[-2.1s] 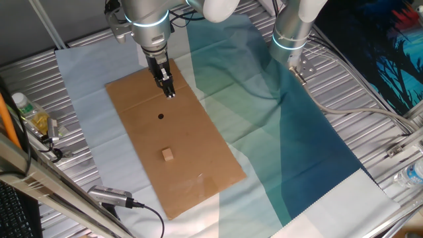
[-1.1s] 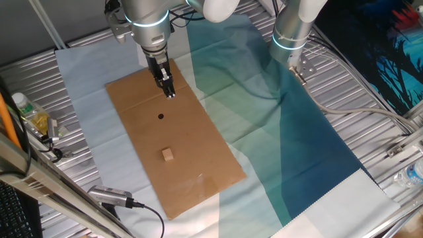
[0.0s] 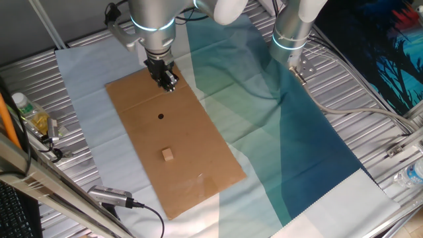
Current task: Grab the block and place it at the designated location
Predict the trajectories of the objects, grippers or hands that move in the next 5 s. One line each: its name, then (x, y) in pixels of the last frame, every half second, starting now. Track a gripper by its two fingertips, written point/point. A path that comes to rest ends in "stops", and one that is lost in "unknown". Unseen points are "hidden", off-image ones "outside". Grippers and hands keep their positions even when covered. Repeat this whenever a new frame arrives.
gripper: (168, 94)/(159, 86) (164, 92)/(163, 92) (163, 93)/(163, 93) (159, 95)/(159, 95) stops

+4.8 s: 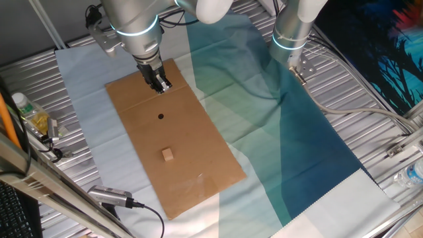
gripper: (159, 93)/(159, 93) (159, 93)/(159, 93) (159, 93)/(159, 93) (159, 93)/(159, 93) (160, 94)/(159, 93) (160, 100)/(156, 96) (159, 106)/(155, 102) (158, 113)/(151, 106) (156, 120)/(149, 113) (155, 124)/(149, 116) (155, 124)/(149, 116)

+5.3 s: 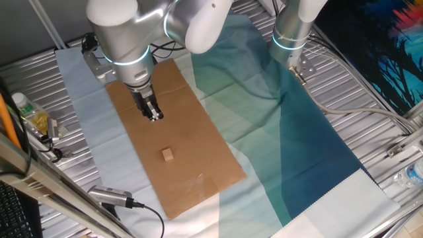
gripper: (154, 122)/(150, 117) (151, 120)/(151, 120) (152, 120)/(152, 120) (152, 120)/(152, 120) (152, 120)/(152, 120) (153, 121)/(153, 121) (154, 130)/(154, 130) (156, 135)/(155, 134) (162, 147)/(155, 137) (164, 151)/(154, 138) (164, 155)/(155, 143)

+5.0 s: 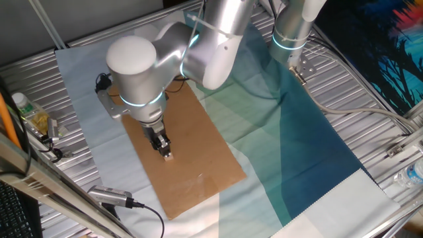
gripper: (164, 155)/(155, 143) (165, 159)/(155, 147) (165, 161)/(156, 148) (165, 163)/(159, 149) (166, 164)/(159, 150) (166, 163)/(161, 153) (166, 162)/(161, 154) (166, 162)/(161, 153) (165, 160)/(161, 154) (163, 159)/(160, 153) (160, 155)/(157, 149)

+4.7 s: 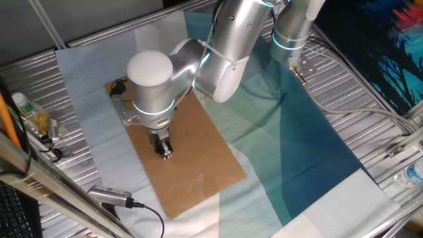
small wooden block: (166, 154) (163, 148) (159, 141) (154, 133) (149, 124) (151, 118) (156, 115) stops
gripper: (162, 158)/(159, 152) (159, 152)/(155, 146) (155, 144)/(151, 139) (151, 131)/(147, 126) (143, 125)/(138, 120) (148, 122)/(144, 117) (153, 119)/(149, 115) stops

